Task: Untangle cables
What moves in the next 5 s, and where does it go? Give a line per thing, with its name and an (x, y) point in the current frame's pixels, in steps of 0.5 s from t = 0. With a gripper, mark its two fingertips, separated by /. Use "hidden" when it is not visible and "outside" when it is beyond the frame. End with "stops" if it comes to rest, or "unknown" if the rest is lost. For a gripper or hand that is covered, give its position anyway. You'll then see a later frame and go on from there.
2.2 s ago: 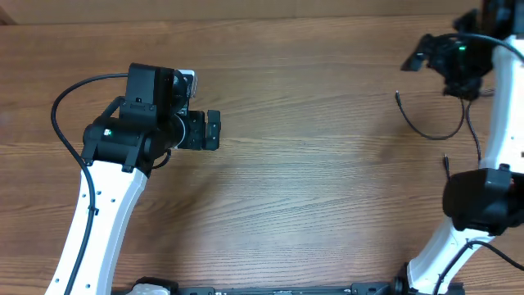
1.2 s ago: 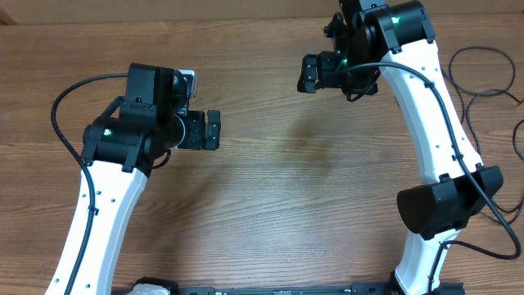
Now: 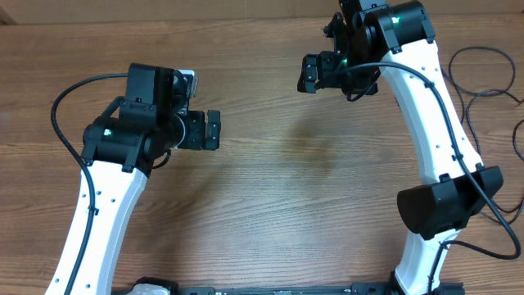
robot's left gripper: (175, 123)/(219, 126) (171, 122)/(216, 125) (158, 127)/(207, 133) (162, 141)/(209, 149) (158, 148)/(205, 161) (145, 159)/(192, 166) (145, 173)/(188, 172) (141, 174)/(184, 172) stops
robot's right gripper: (302, 89)/(343, 90) (302, 89)/(343, 90) (302, 89)/(343, 90) (302, 89)/(343, 90) (302, 89)/(343, 90) (302, 89)/(343, 90) (302, 89)/(343, 90) (302, 89)/(343, 90) (302, 89)/(343, 90) (302, 89)/(342, 90) (307, 100)/(349, 102)

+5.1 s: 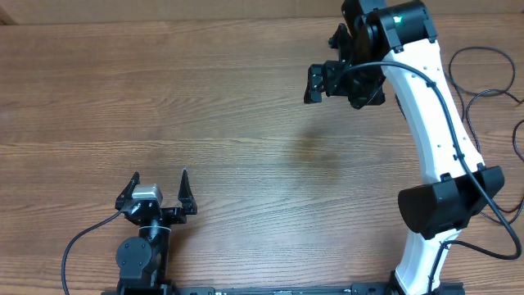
robot's right gripper: (310, 101)/(351, 103) (322, 96)/(366, 97) (353, 151)/(402, 149) (356, 146)/(402, 142) (362, 137)/(406, 131) (354, 159)/(394, 150) (358, 170)/(397, 164) (372, 167)/(414, 162) (365, 171)/(410, 160) stops

